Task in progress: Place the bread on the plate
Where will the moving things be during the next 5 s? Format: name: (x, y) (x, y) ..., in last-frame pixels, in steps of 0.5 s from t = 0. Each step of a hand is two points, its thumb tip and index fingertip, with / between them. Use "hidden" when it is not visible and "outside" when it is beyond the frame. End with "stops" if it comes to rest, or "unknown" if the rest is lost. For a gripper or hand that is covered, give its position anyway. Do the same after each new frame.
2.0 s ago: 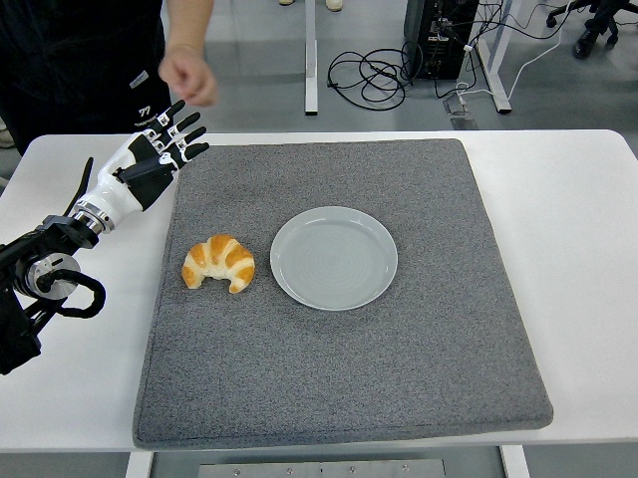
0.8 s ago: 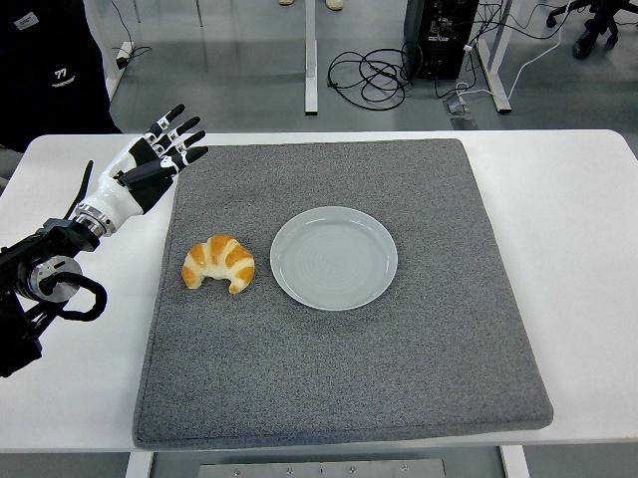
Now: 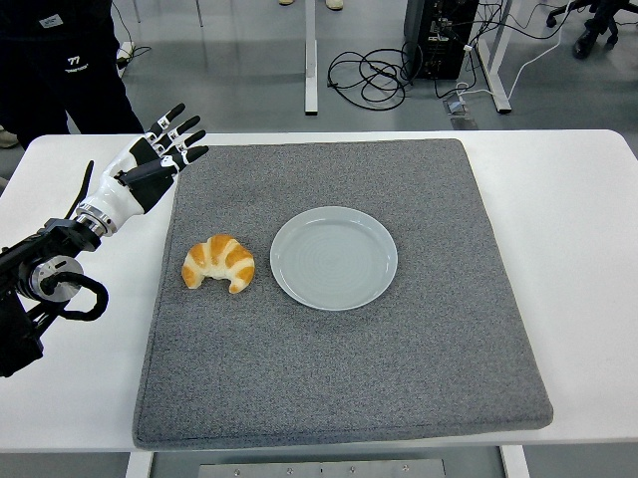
croissant bread: (218, 262) (218, 262) (218, 262) (218, 262) (218, 262) (218, 262) (218, 262) (218, 262) (218, 262) (219, 254) (222, 226)
white and black robot hand: (207, 148)/(183, 106) (206, 148)/(184, 103) (213, 125)/(196, 63) (230, 160)/(243, 75) (217, 213)/(254, 124) (207, 267)/(249, 185) (220, 284)/(255, 204) (224, 286)/(256, 209) (229, 285)/(260, 220) (230, 274)/(259, 231) (232, 245)/(257, 217)

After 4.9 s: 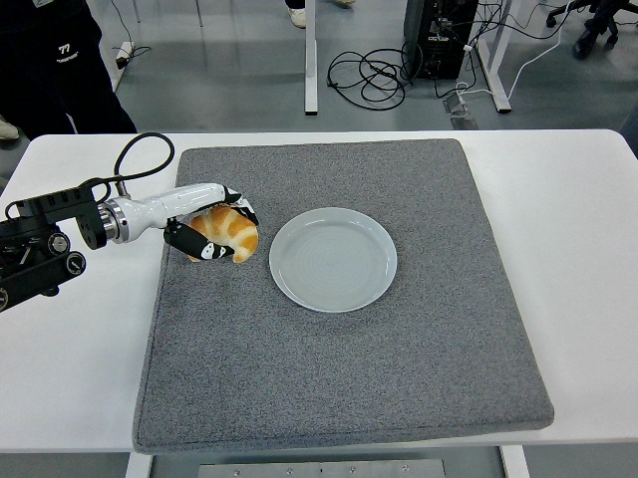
croissant bread: (222, 232) (220, 208) (257, 164) (294, 158) (322, 203) (329, 237) (331, 250) (330, 254) (330, 254) (330, 249) (329, 248)
white and black robot hand: (232, 251)/(257, 223) (232, 228)/(257, 200) (268, 185)/(296, 158) (304, 179)/(334, 152) (331, 222)/(360, 197) (340, 253)/(366, 227) (342, 266)/(366, 240) (341, 270)/(369, 236) (342, 272)/(373, 224) (340, 267)/(369, 200) (341, 264)/(364, 184)

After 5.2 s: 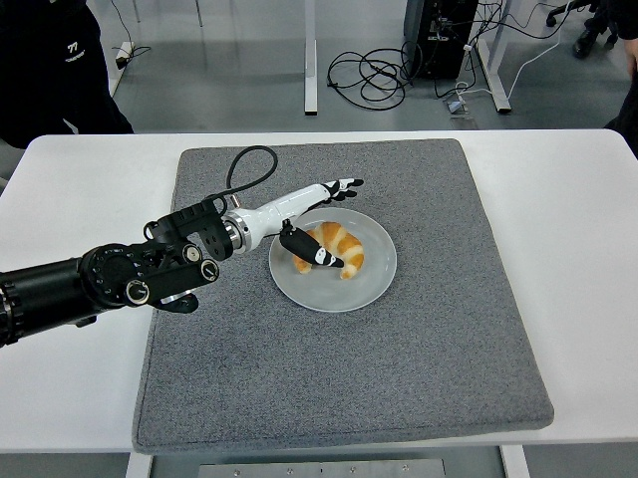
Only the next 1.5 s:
white and black robot hand: (343, 264)/(363, 182) (349, 187)/(348, 98) (310, 127)/(287, 49) (259, 114)/(235, 59)

